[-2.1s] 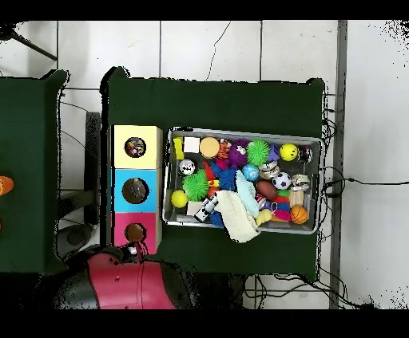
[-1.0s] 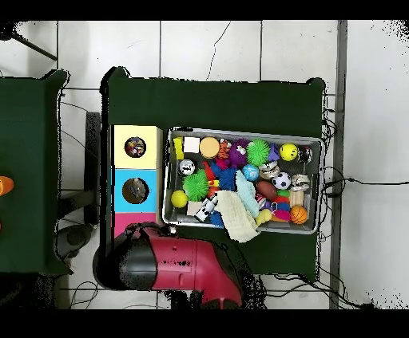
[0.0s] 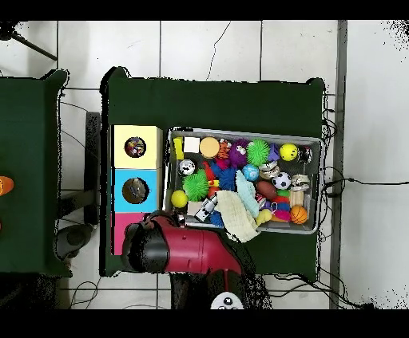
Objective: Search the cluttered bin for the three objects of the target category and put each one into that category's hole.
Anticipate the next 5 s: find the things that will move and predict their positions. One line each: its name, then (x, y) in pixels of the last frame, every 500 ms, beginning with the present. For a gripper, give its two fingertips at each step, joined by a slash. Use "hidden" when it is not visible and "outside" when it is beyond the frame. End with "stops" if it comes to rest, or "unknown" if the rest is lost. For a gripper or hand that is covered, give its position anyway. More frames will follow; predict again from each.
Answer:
gripper: (165, 212)/(179, 211) (185, 205)/(198, 204) (200, 196)/(214, 195) (214, 188)/(228, 187) (215, 180)/(229, 178) (199, 167)/(212, 164) (204, 155)/(218, 153) (215, 146)/(228, 145) (218, 133)/(232, 132) (220, 127)/(234, 125) (228, 134)/(241, 132)

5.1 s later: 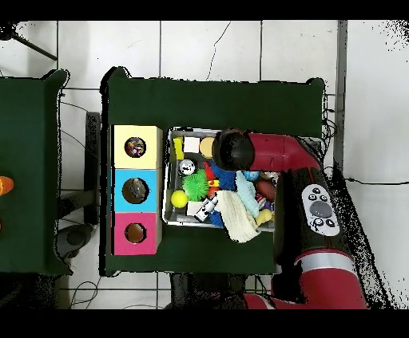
gripper: (230, 134)/(243, 133) (237, 139)/(249, 137) (221, 153)/(232, 150) (217, 158)/(228, 156) (223, 158)/(234, 156) (223, 156)/(234, 154) (222, 155)/(233, 153) (223, 154)/(235, 151) (225, 149)/(236, 147) (219, 145)/(231, 142) (218, 138)/(230, 136)

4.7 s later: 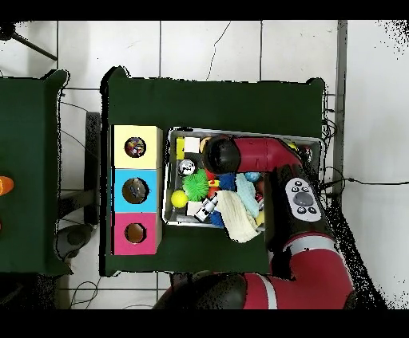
gripper: (218, 142)/(230, 140) (218, 137)/(230, 135) (223, 139)/(235, 137) (230, 148)/(242, 147) (226, 146)/(238, 144) (226, 146)/(238, 144) (225, 151)/(237, 149) (206, 163)/(217, 161) (197, 172)/(208, 170) (208, 173)/(219, 172) (218, 173)/(230, 172)

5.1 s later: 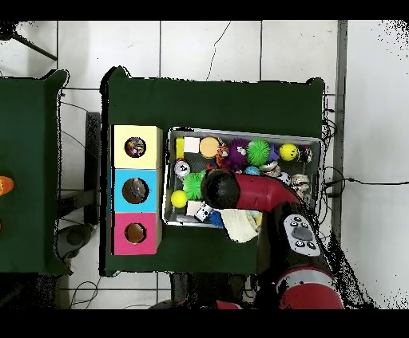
gripper: (220, 172)/(232, 172) (221, 171)/(233, 170) (218, 173)/(230, 172) (215, 172)/(227, 171) (218, 162)/(230, 161) (220, 157)/(232, 157) (218, 161)/(230, 160) (218, 162)/(229, 161) (220, 161)/(228, 161) (224, 160)/(224, 160) (226, 163)/(226, 163)

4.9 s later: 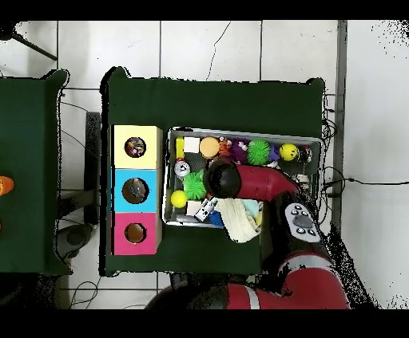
multicolored pom-pom toy: hidden hidden hidden hidden hidden (240, 198) (261, 201) (265, 196) (266, 189) (264, 188) (263, 187)
orange striped tiger toy: (224, 149) (220, 158) stops
gripper: (225, 162)/(225, 162) (226, 169)/(226, 169) (225, 167)/(225, 167) (220, 179)/(220, 179) (221, 192)/(221, 192) (258, 196)/(258, 196) (279, 200)/(279, 200) (279, 190)/(279, 190) (273, 183)/(286, 184) (275, 177)/(289, 178) (262, 176)/(276, 176)

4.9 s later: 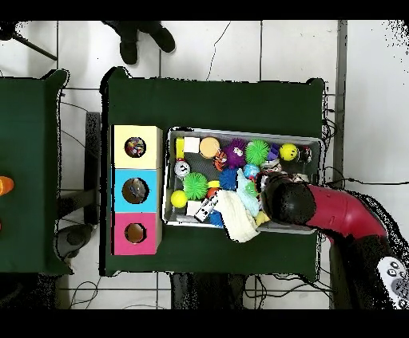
gripper: (266, 176)/(279, 176) (244, 175)/(257, 174) (237, 176)/(250, 175) (230, 175)/(242, 174) (216, 173)/(228, 172) (214, 172)/(226, 171) (222, 167)/(234, 166) (220, 166)/(232, 165) (210, 164)/(222, 163) (212, 164)/(223, 162) (217, 160)/(229, 158)

